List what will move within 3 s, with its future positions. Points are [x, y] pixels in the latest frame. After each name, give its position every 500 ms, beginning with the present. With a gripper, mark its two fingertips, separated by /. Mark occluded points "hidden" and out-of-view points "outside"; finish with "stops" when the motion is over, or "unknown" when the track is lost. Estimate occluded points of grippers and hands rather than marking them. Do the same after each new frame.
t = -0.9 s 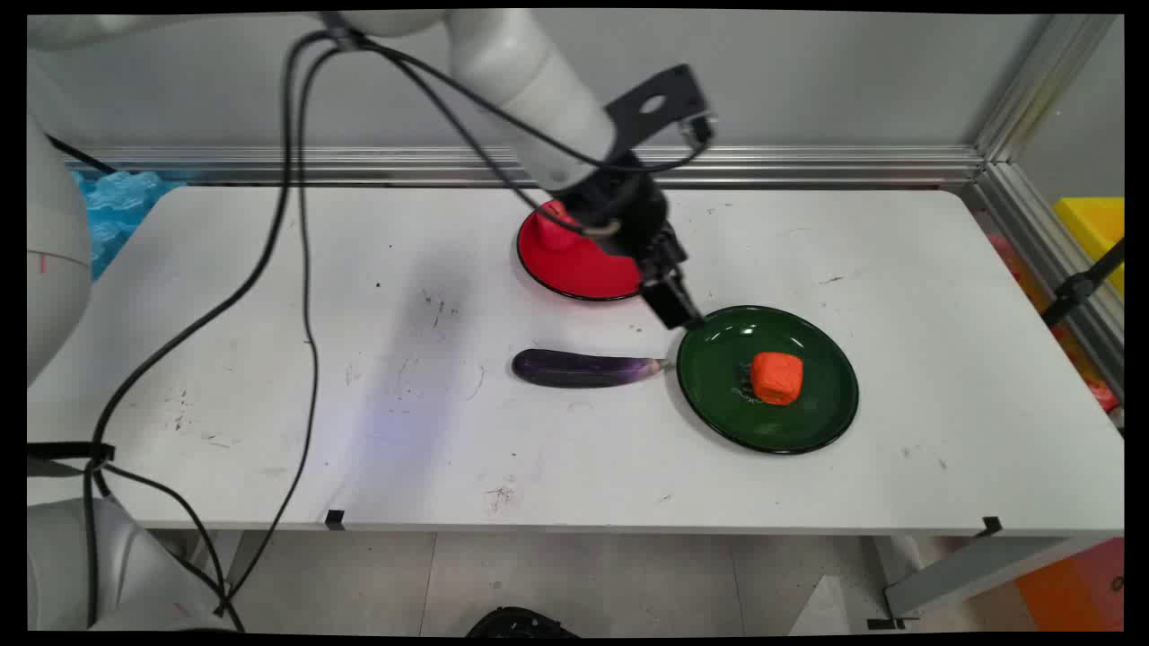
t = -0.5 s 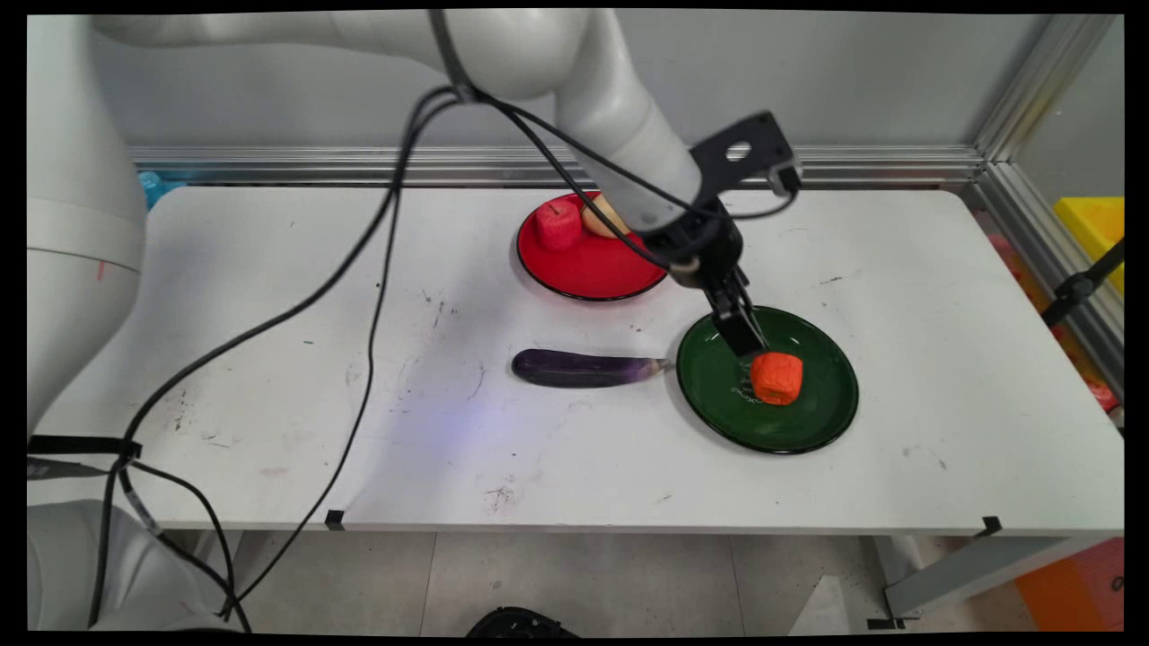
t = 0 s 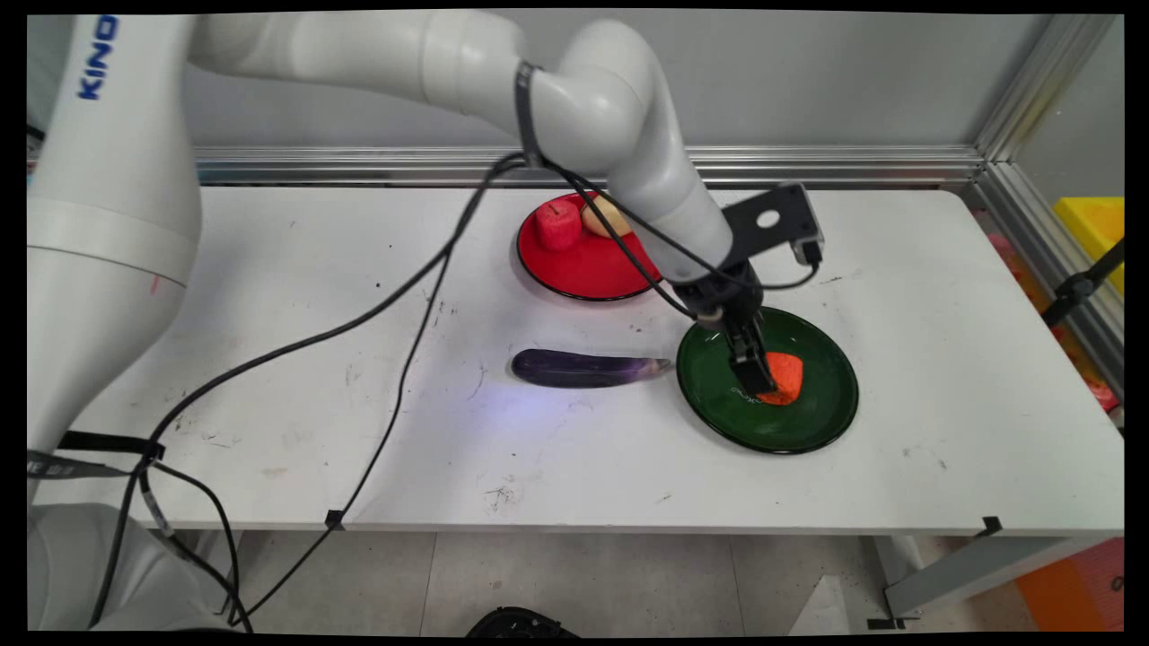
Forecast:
orange carrot piece: [777, 377] [777, 377] [770, 352] [761, 325] [712, 321] [633, 375] [607, 413]
robot gripper: [767, 395]/[759, 352] [773, 407]/[768, 360] [768, 381]/[764, 338] [762, 352]/[760, 314] [711, 349]/[712, 309] [627, 405]/[635, 363] [600, 443]/[609, 402]

